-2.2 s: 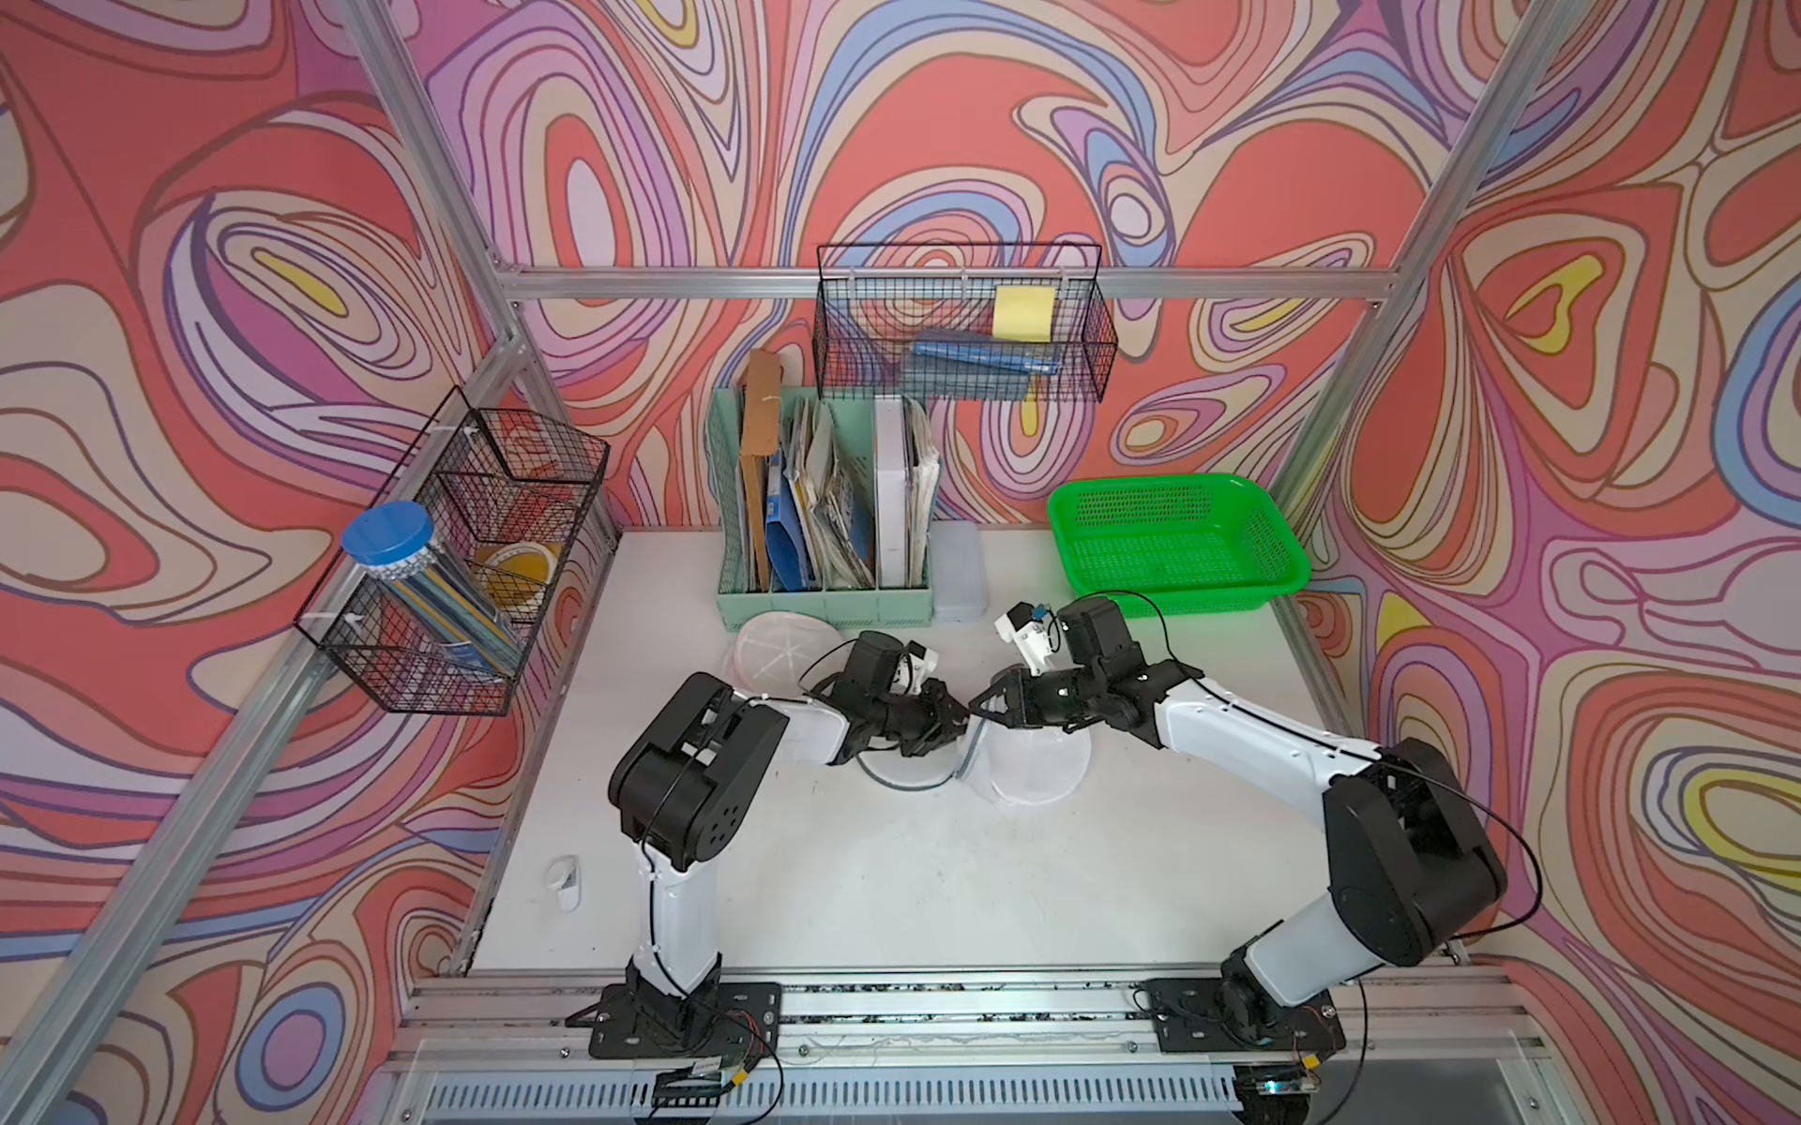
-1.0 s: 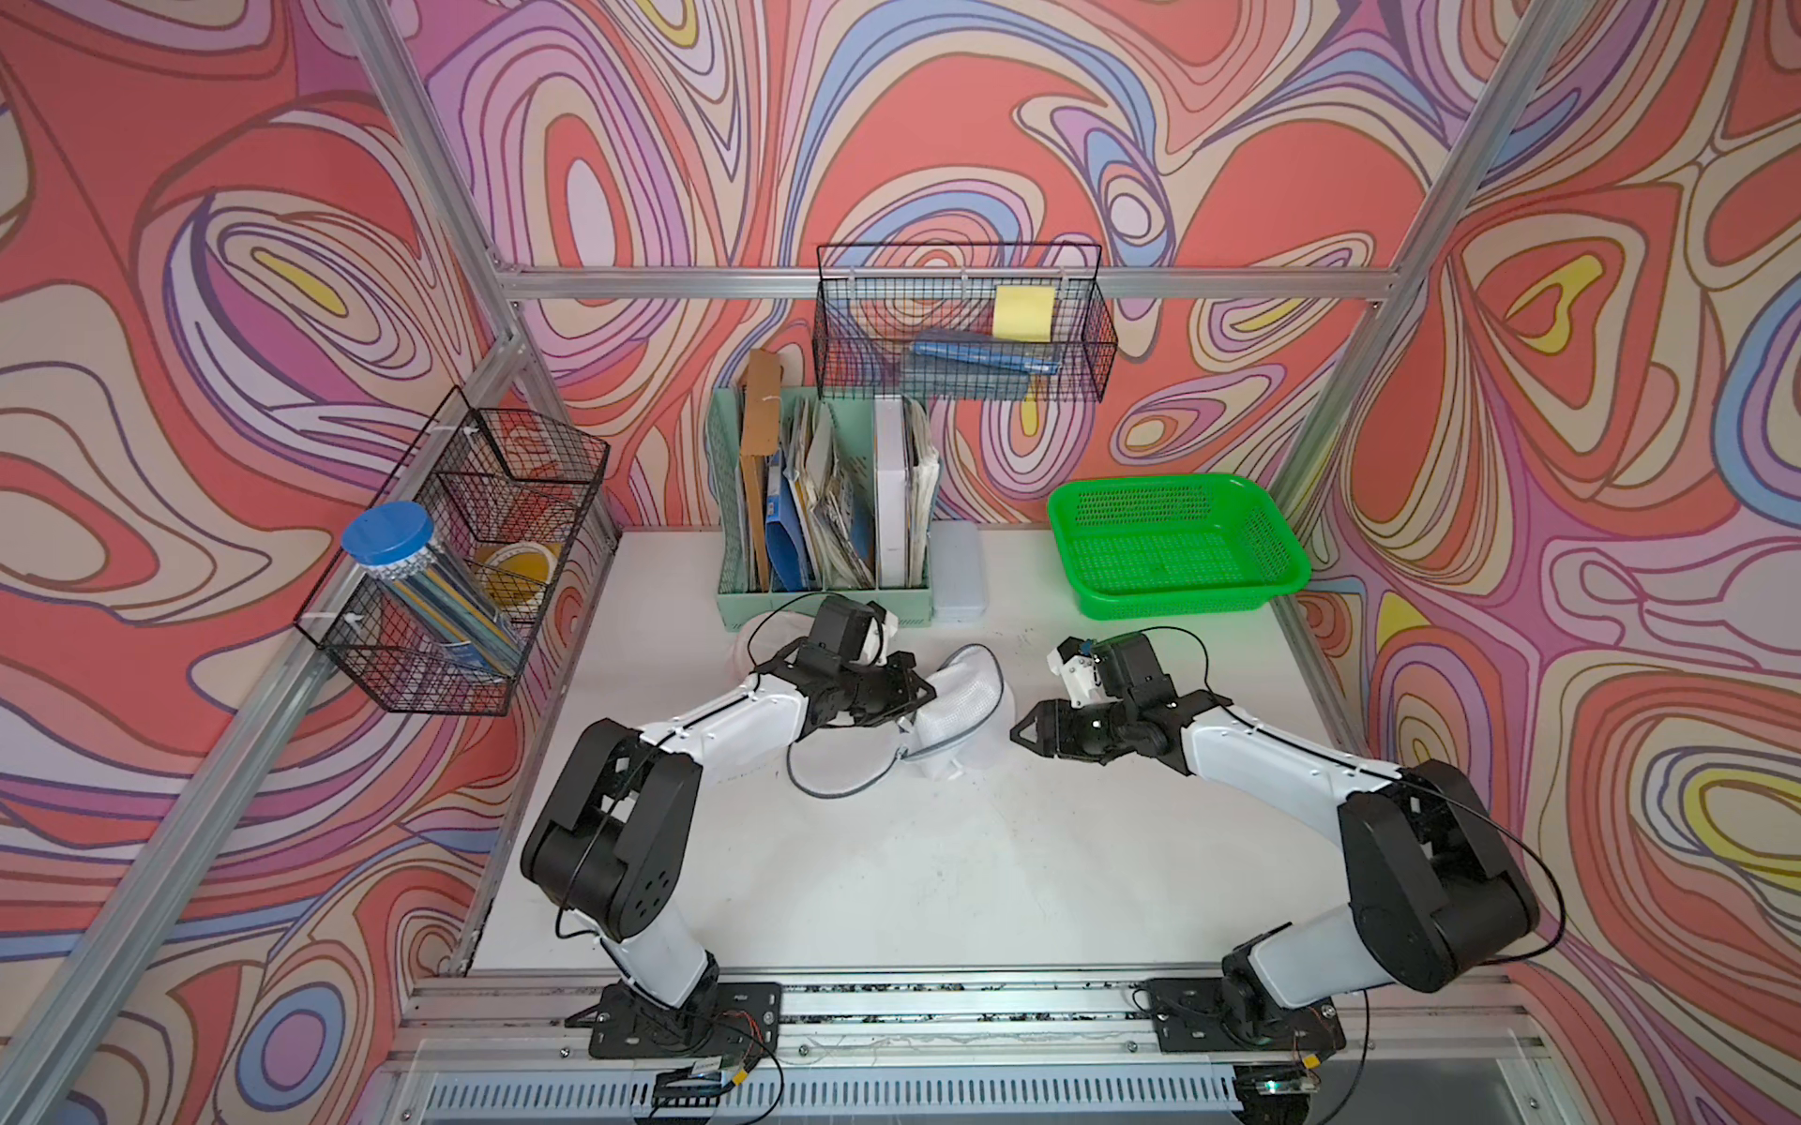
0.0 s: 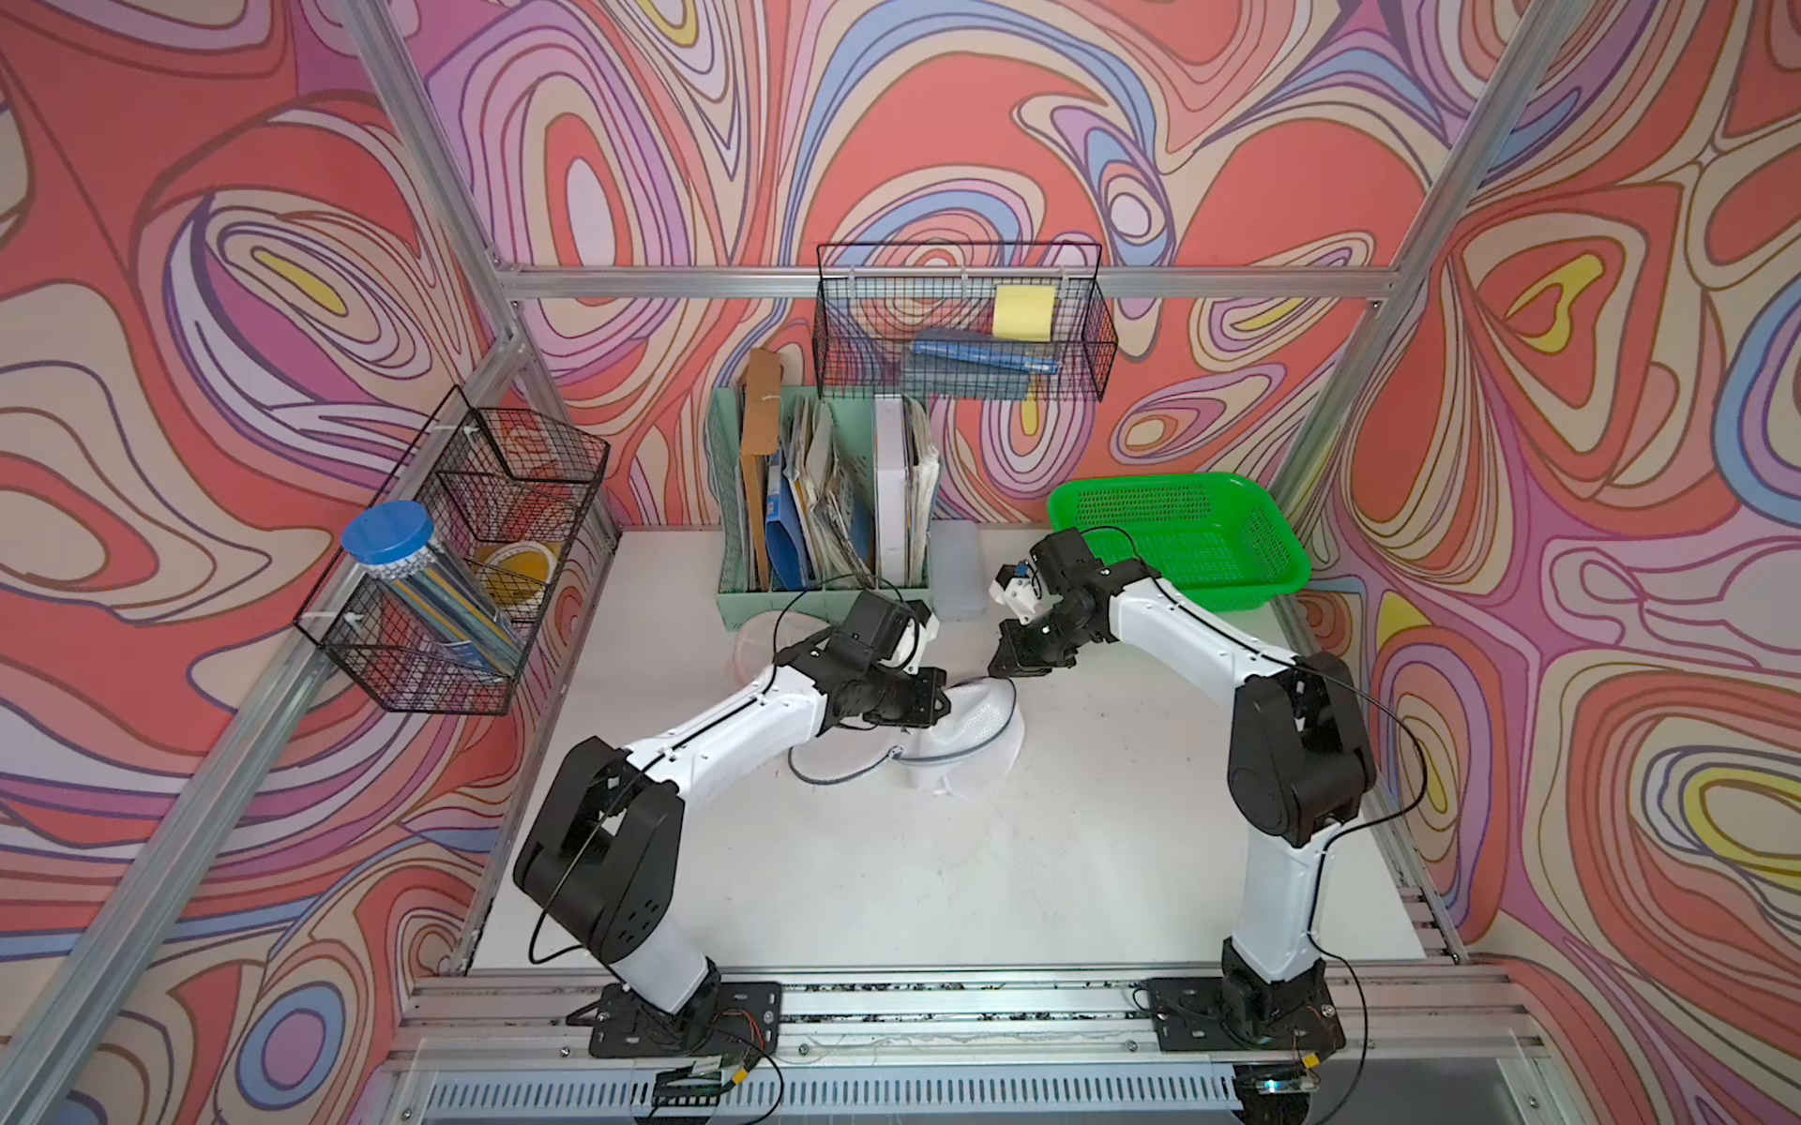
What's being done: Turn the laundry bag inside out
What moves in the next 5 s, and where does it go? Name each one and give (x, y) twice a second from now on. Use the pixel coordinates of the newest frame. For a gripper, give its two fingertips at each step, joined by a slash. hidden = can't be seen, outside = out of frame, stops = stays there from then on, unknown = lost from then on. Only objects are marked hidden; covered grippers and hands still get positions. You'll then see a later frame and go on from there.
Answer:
white mesh laundry bag: (926, 731) (906, 712) (909, 712) (912, 715) (907, 714) (885, 700) (866, 700) (862, 701) (859, 703) (866, 706) (880, 706)
robot's left gripper: (948, 709)/(949, 709) (905, 685)/(906, 685) (925, 692)/(926, 692) (930, 696)/(931, 696) (925, 697)/(926, 697) (900, 685)/(901, 686) (896, 674)/(896, 674) (891, 675)/(891, 675) (889, 674)/(890, 674) (893, 650)/(894, 650) (876, 661)/(877, 661)
robot's right gripper: (993, 672)/(996, 672) (1020, 683)/(1023, 684) (994, 621)/(1014, 625) (968, 641)/(985, 646) (975, 652)/(977, 652) (987, 662)/(996, 665) (927, 667)/(949, 676) (928, 690)/(948, 701) (925, 704)/(946, 715) (935, 719)/(938, 720) (940, 705)/(943, 705)

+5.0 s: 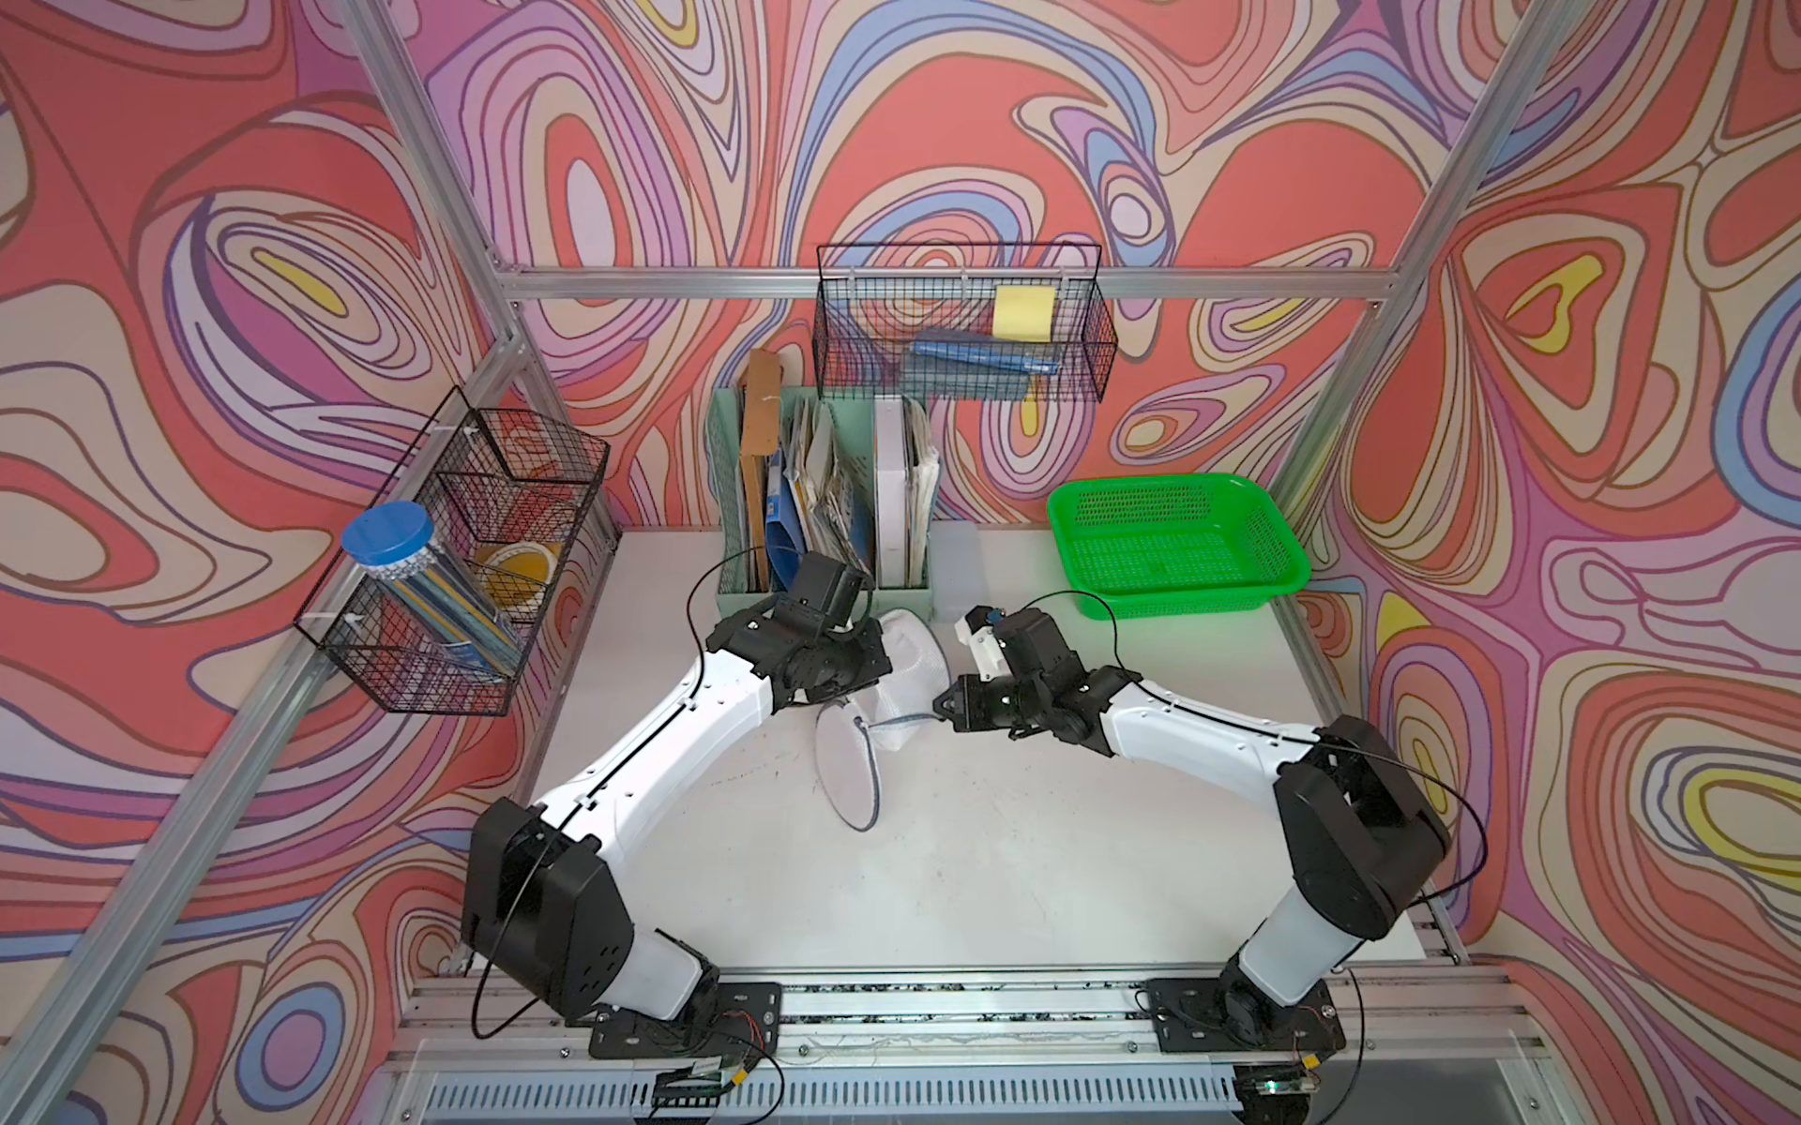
white mesh laundry bag: (881, 706) (864, 757) (864, 762) (863, 766) (863, 770) (867, 768) (861, 773) (853, 776) stops
robot's left gripper: (876, 664)/(877, 664) (872, 712)/(873, 712) (851, 690)/(892, 677) (870, 720)/(908, 714) (903, 702)/(904, 702) (946, 676)/(947, 676) (922, 682)/(952, 676) (824, 685)/(845, 676) (836, 745)/(848, 737) (853, 741)/(866, 730) (857, 719)/(858, 718)
robot's right gripper: (940, 706)/(943, 706) (944, 722)/(973, 721) (970, 696)/(991, 701) (933, 697)/(941, 701) (890, 726)/(894, 728) (886, 724)/(888, 725) (886, 727)/(889, 728) (884, 727)/(887, 728) (885, 728)/(888, 729) (885, 728)/(888, 729) (890, 709)/(911, 716)

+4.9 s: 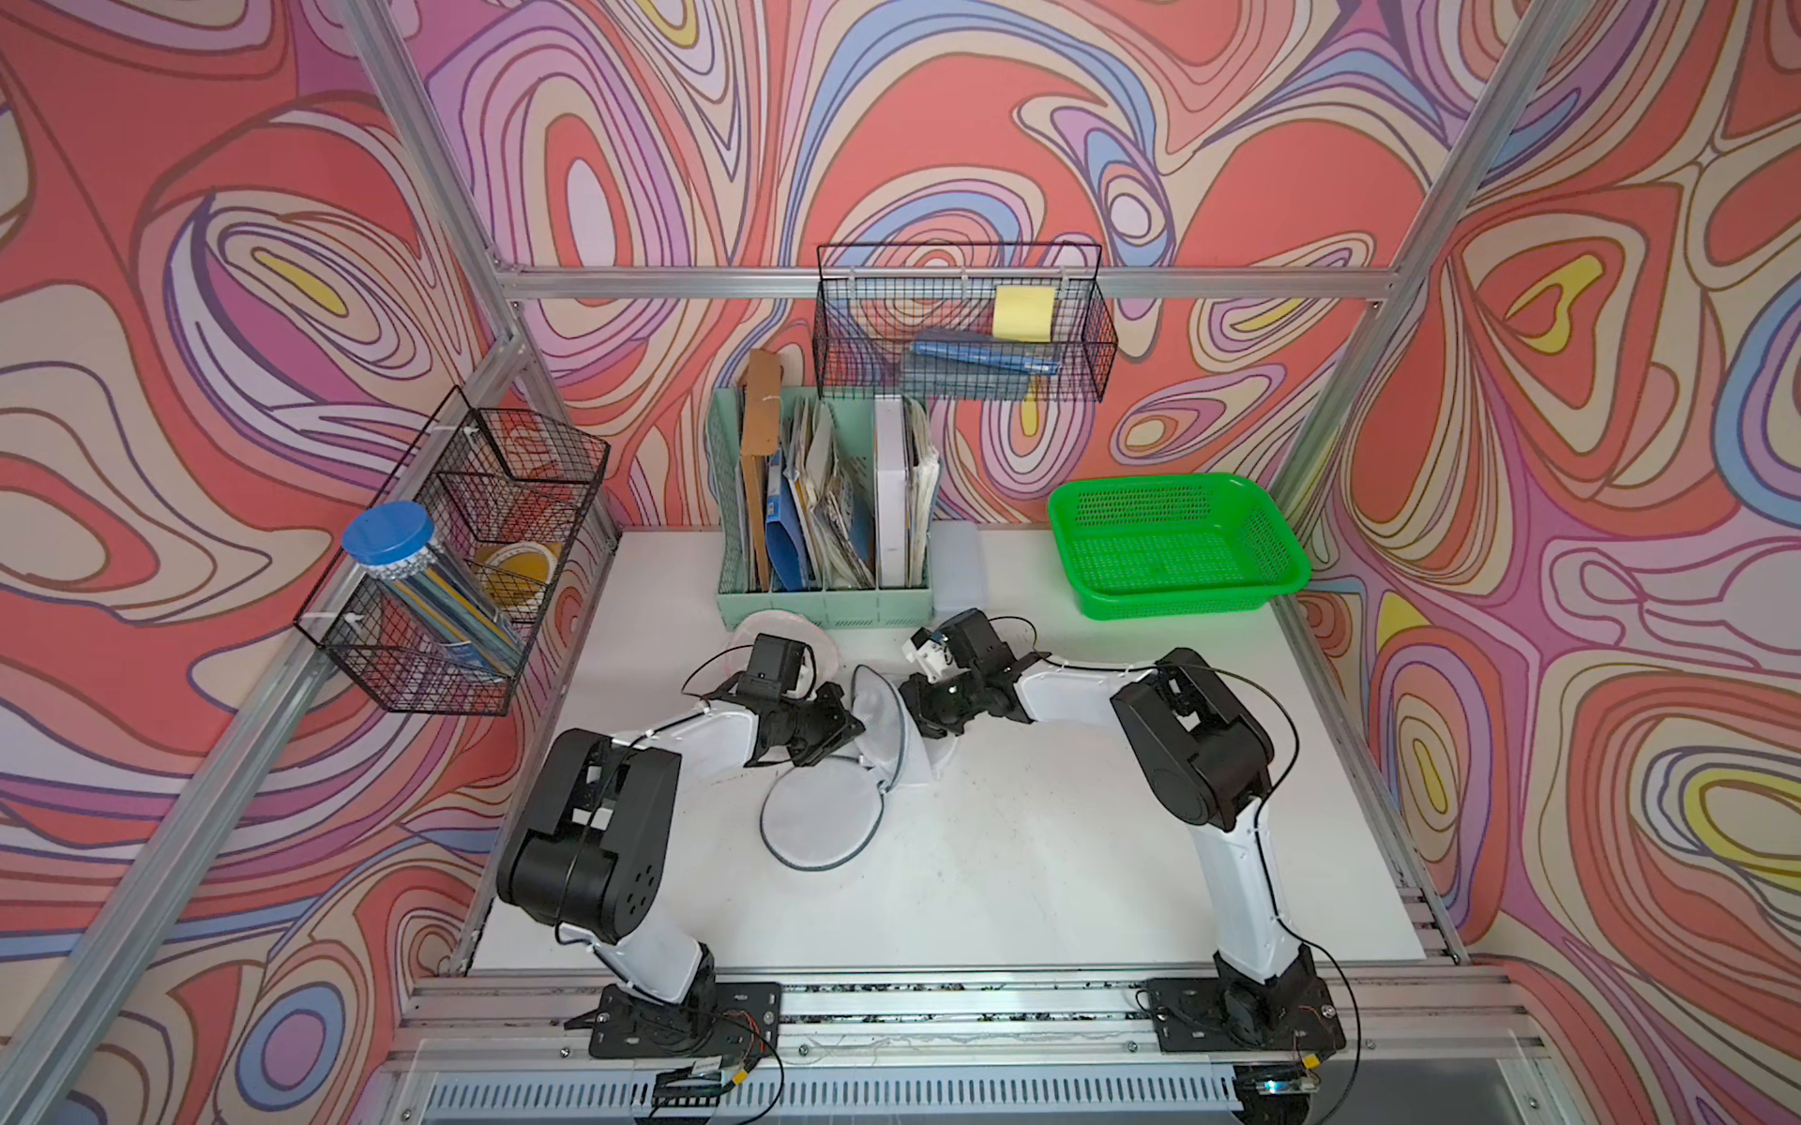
white mesh laundry bag: (853, 773) (831, 762) (817, 762) (835, 751) (867, 751) (884, 744) (891, 758) (897, 767) (905, 741) (923, 709) (972, 659)
robot's left gripper: (861, 730)/(862, 729) (838, 684)/(839, 683) (832, 699)/(832, 698) (818, 682)/(819, 681) (836, 705)/(837, 704) (846, 688)/(847, 687) (873, 701)/(874, 701) (878, 703)/(880, 703) (900, 704)/(902, 704) (879, 677)/(880, 677) (968, 590)/(969, 589)
robot's right gripper: (879, 721)/(892, 726) (919, 684)/(950, 686) (865, 725)/(888, 721) (914, 742)/(917, 742) (931, 688)/(934, 687) (938, 691)/(969, 683) (897, 629)/(920, 620) (895, 649)/(900, 648) (929, 636)/(932, 636) (991, 649)/(1007, 656) (1120, 562)/(1165, 585)

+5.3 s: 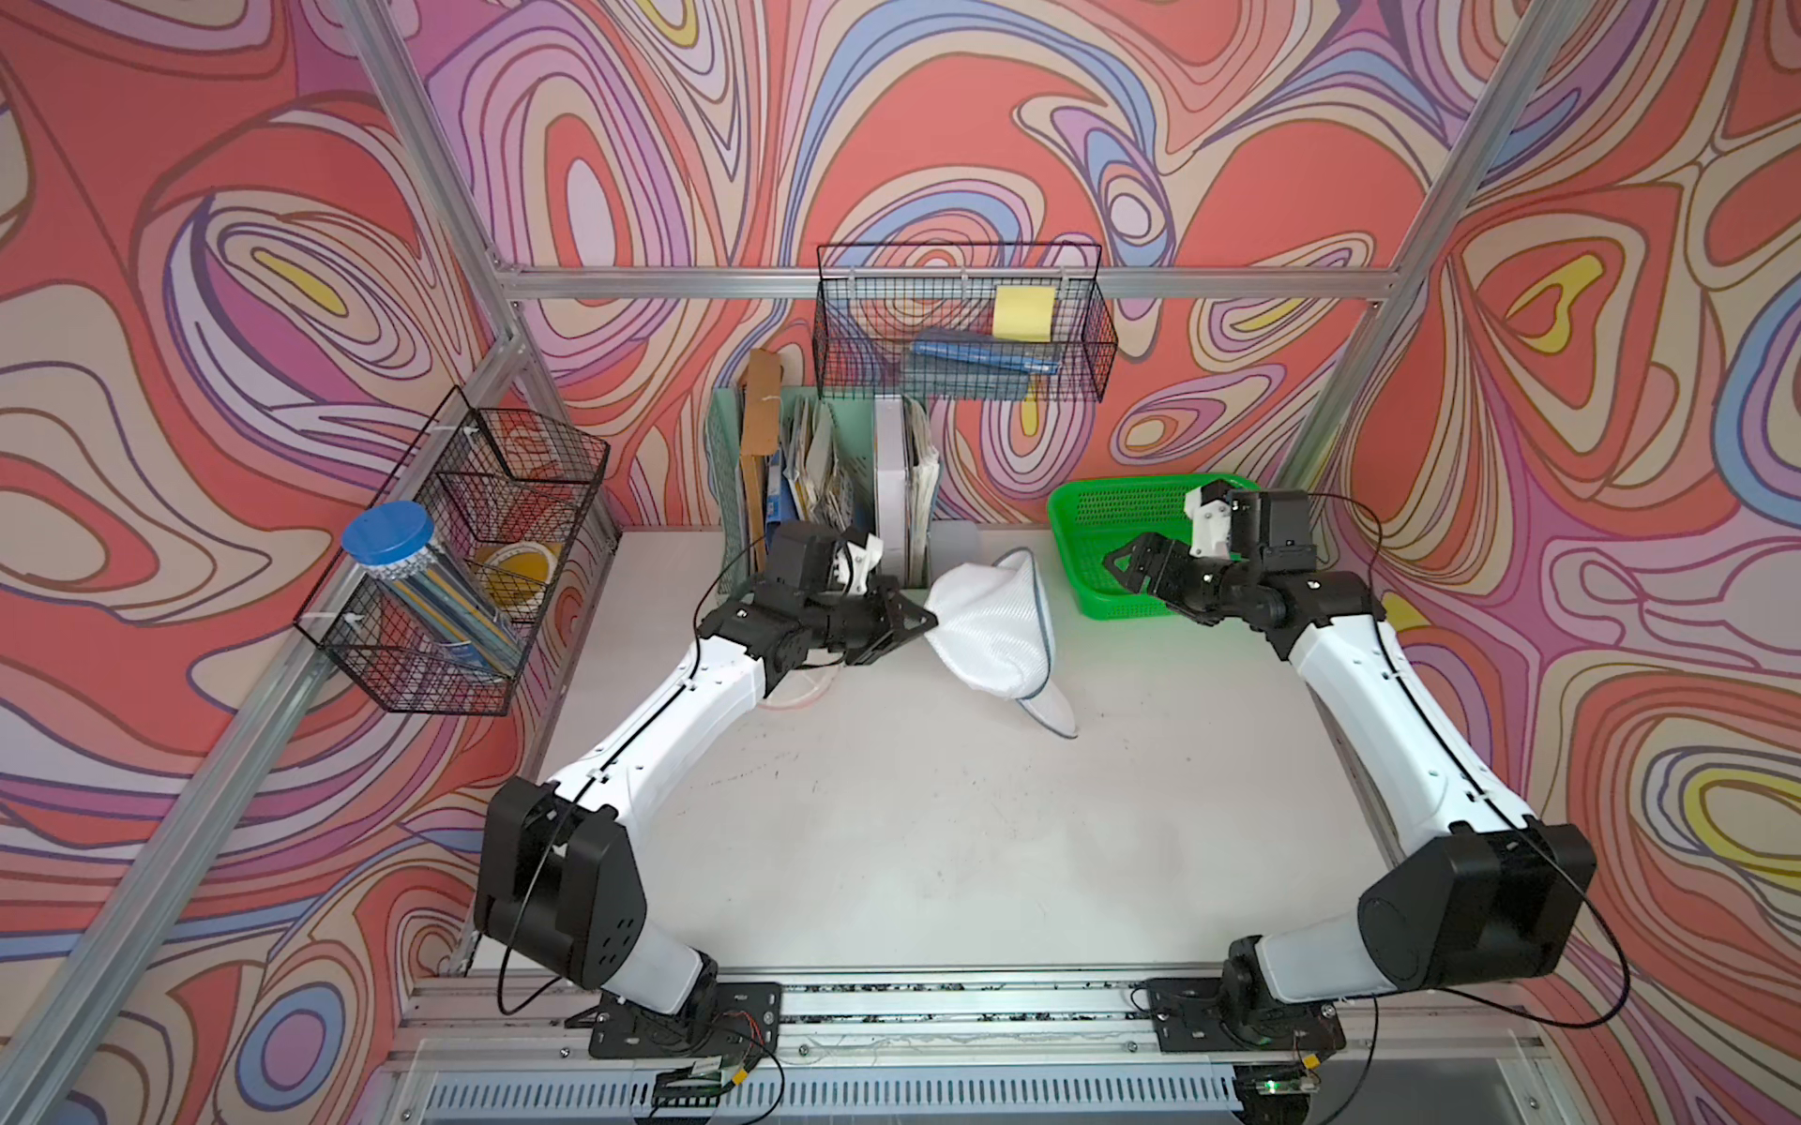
white mesh laundry bag: (999, 633) (951, 713) (943, 730) (938, 723) (951, 745) (957, 763) (935, 743) (931, 737) (927, 705) (918, 686) (913, 685)
robot's left gripper: (936, 623)/(937, 623) (884, 699)/(885, 698) (878, 718)/(879, 717) (856, 735)/(857, 734) (829, 758)/(830, 758) (835, 760)/(837, 760) (813, 736)/(814, 735) (817, 741)/(819, 740) (813, 745)/(814, 745) (826, 751)/(827, 751) (794, 736)/(829, 729)
robot's right gripper: (1108, 561)/(1158, 586) (1020, 713)/(1055, 726) (1016, 751)/(1028, 757) (1032, 704)/(1035, 705) (1072, 584)/(1076, 584) (1048, 674)/(1078, 679) (1049, 791)/(1086, 814) (1034, 770)/(1048, 782) (1045, 670)/(1047, 671) (1004, 580)/(1006, 579) (1001, 658)/(1004, 657)

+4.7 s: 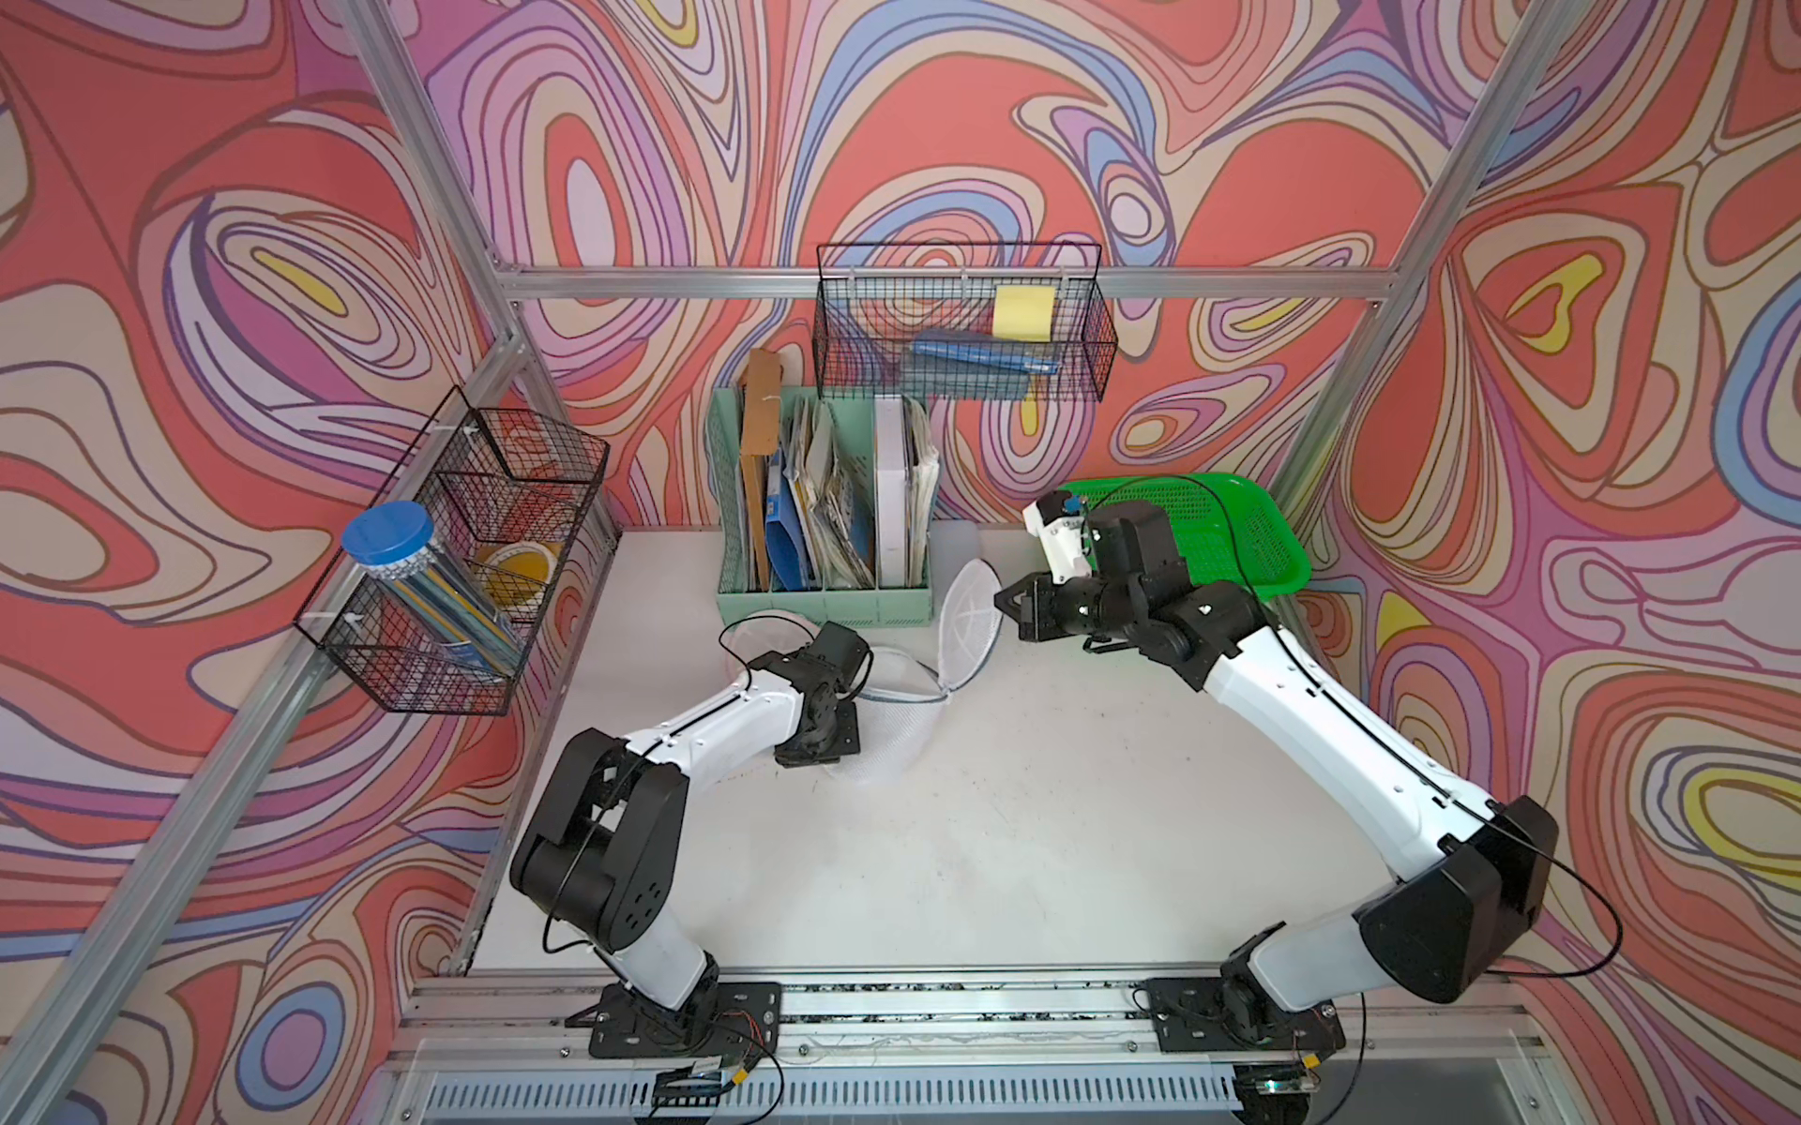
robot's left gripper: (825, 752)/(827, 752) (821, 688)/(844, 681) (910, 712)/(915, 709) (903, 736)/(907, 733) (900, 722)/(903, 720) (928, 737)/(928, 736) (926, 738)/(927, 738) (901, 737)/(923, 720) (875, 707)/(898, 678) (895, 691)/(914, 658) (902, 676)/(915, 650)
robot's right gripper: (999, 599)/(1002, 599) (994, 647)/(997, 646) (979, 639)/(982, 638) (962, 596)/(964, 594) (972, 653)/(975, 651) (965, 643)/(968, 641) (964, 613)/(967, 612) (971, 627)/(974, 625) (982, 625)/(984, 622) (973, 631)/(975, 628) (968, 640)/(970, 637)

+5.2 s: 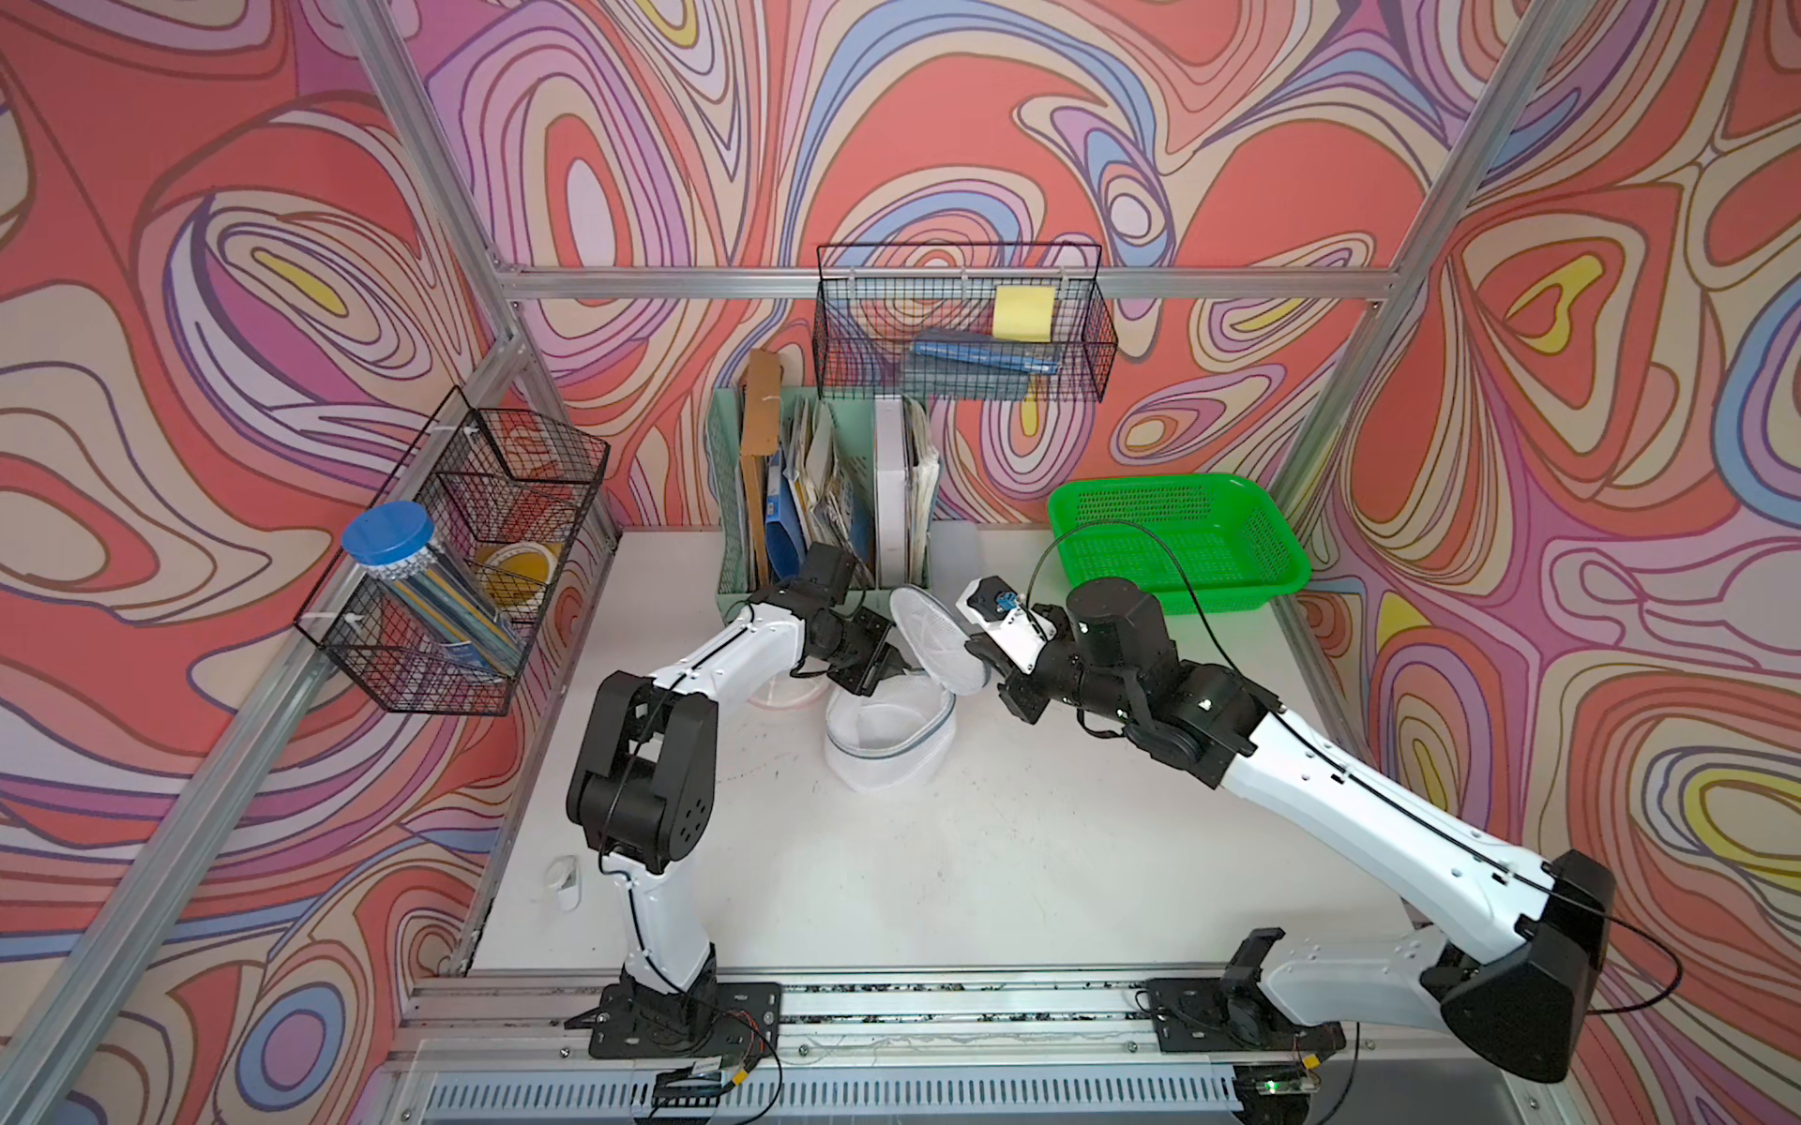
robot's left gripper: (908, 668)/(908, 668) (917, 628)/(918, 627) (930, 622)/(930, 621) (931, 627)/(931, 626) stops
robot's right gripper: (969, 645)/(971, 642) (912, 725)/(926, 689) (929, 682)/(951, 659) (938, 692)/(957, 689) (940, 697)/(960, 698) (930, 700)/(945, 701) (928, 701)/(939, 702) (925, 700)/(933, 702) (929, 709)/(932, 709) (928, 710)/(930, 708) (927, 729)/(929, 726)

